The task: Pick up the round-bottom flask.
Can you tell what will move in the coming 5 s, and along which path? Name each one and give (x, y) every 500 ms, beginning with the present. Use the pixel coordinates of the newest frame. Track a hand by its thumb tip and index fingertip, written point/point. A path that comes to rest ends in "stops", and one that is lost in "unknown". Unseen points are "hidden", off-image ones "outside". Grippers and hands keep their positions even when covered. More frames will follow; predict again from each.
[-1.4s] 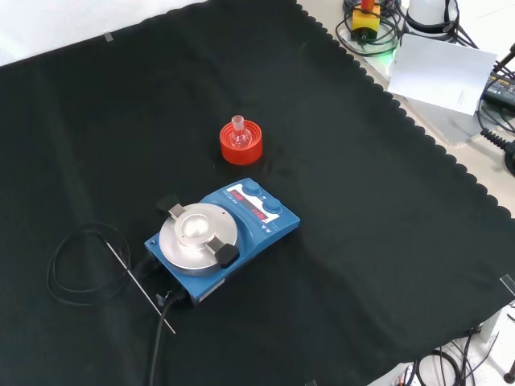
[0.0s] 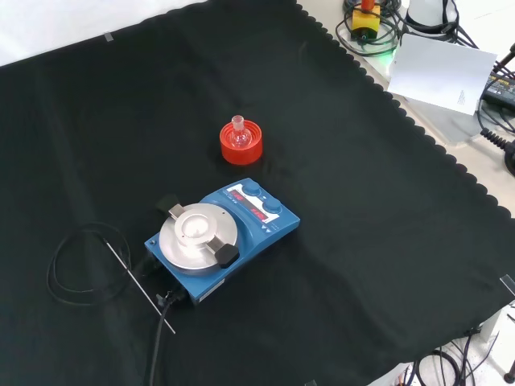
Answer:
white five-fingered robot hand: outside outside (231, 47)/(190, 38) (237, 85)/(193, 76) (241, 88)/(200, 83) (257, 110)/(217, 110) (258, 115)/(220, 114) (255, 120)/(217, 118) (252, 123)/(217, 122) (249, 127)/(217, 126) (247, 125)/(216, 125)

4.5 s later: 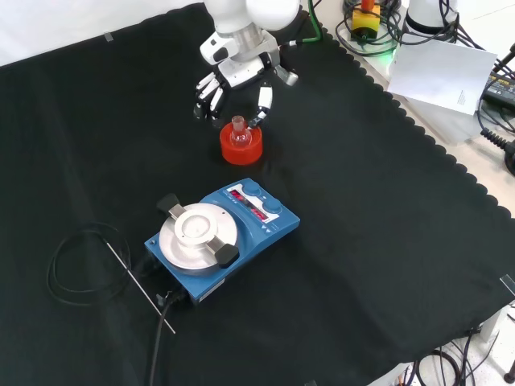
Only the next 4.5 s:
small glass round-bottom flask: (240, 133) (239, 133) (239, 133) (239, 133) (239, 133) (239, 133) (239, 134) (234, 129) (233, 112) (233, 102)
white five-fingered robot hand: (249, 127)/(217, 126) (247, 125)/(216, 125) (246, 125)/(216, 125) (246, 125)/(222, 126) (247, 126)/(224, 126) (247, 127)/(223, 128) (246, 128)/(224, 128) (245, 122)/(223, 122) (245, 106)/(223, 102) (245, 96)/(223, 90)

